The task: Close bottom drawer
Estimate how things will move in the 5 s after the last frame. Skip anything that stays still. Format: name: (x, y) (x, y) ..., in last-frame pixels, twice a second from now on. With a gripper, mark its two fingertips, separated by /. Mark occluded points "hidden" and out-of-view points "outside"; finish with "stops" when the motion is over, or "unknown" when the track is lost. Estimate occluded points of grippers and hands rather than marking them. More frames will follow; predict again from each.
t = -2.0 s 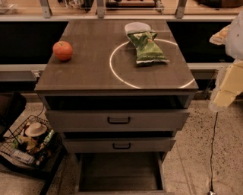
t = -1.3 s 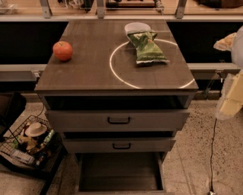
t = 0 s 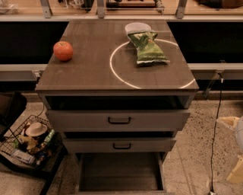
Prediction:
robot gripper: (217, 120)/(227, 180) (211, 137)/(216, 166) (208, 145)/(211, 160) (207, 149)/(209, 158) (199, 157)/(200, 164) (189, 179)/(191, 186) (181, 191)/(183, 193) (175, 193)/(176, 193) (174, 193)/(175, 193) (172, 193)/(174, 193) outside

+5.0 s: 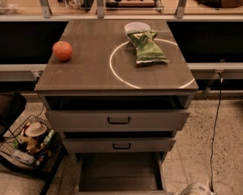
grey drawer with black handle: (121, 175) (121, 175) (121, 175) (121, 174) (121, 173) (121, 172) (120, 169) (120, 163) (120, 161) stops
robot gripper: outside outside outside outside outside outside (137, 189)/(139, 192) (134, 184)/(136, 188) (131, 178)/(133, 182) (131, 176)/(133, 179) (131, 176)/(133, 179)

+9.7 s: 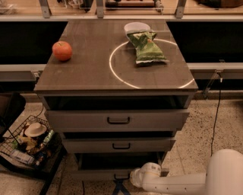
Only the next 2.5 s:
grey drawer with black handle: (120, 160) (120, 160) (120, 158) (120, 156) (120, 156) (120, 154)
robot gripper: (131, 176)/(133, 179) (131, 175)/(133, 179) (135, 174)/(137, 178) (141, 174)/(142, 178) (143, 176)/(145, 180) (138, 170)/(139, 174)

